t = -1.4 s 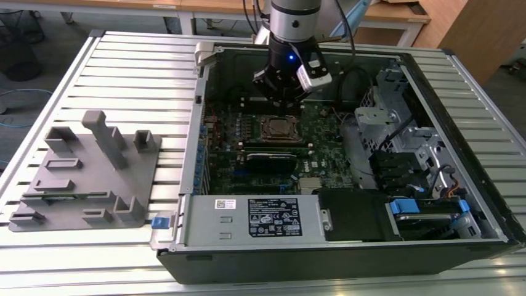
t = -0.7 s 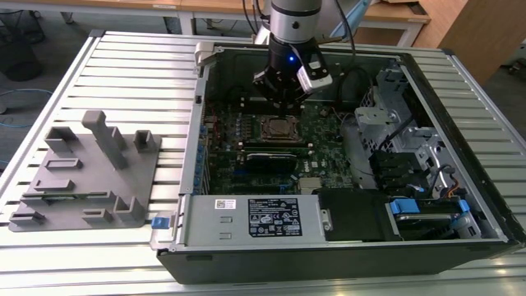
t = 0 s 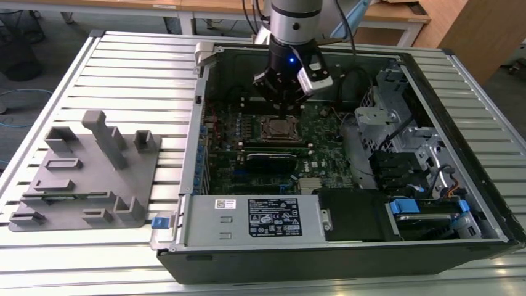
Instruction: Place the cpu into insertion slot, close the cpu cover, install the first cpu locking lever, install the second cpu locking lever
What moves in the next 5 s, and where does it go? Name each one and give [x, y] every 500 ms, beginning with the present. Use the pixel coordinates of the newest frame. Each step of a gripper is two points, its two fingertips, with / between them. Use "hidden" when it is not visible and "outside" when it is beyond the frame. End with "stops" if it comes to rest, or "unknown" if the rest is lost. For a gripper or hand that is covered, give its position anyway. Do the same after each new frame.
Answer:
gripper: [282, 125]/[282, 125] [283, 127]/[282, 127] [283, 129]/[283, 129] [283, 131]/[283, 131] [283, 134]/[283, 134] [283, 135]/[283, 135] [283, 135]/[283, 135] [283, 137]/[283, 137] [283, 137]/[283, 137] [279, 137]/[279, 137] [276, 138]/[276, 138]

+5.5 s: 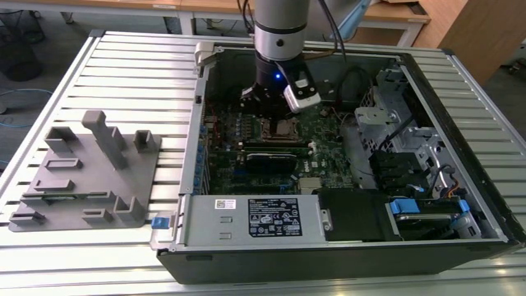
gripper: [273, 139]/[273, 139] [270, 141]/[270, 141] [269, 143]/[269, 143] [269, 143]/[269, 143] [269, 143]/[269, 143] [269, 144]/[269, 144] [269, 145]/[268, 145] stops

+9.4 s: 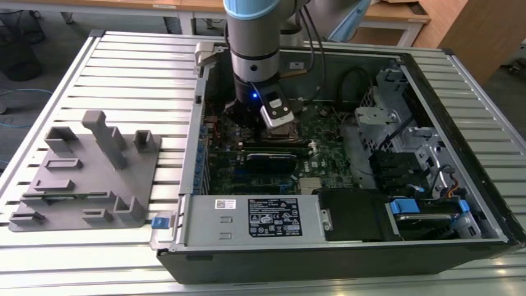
gripper: [260, 145]/[259, 145] [260, 144]/[259, 144] [260, 142]/[259, 142] [260, 141]/[260, 141] [260, 141]/[260, 141] [263, 141]/[263, 141] [268, 140]/[268, 140] [274, 140]/[274, 140] [279, 140]/[279, 140] [280, 137]/[280, 137] [279, 133]/[279, 133]

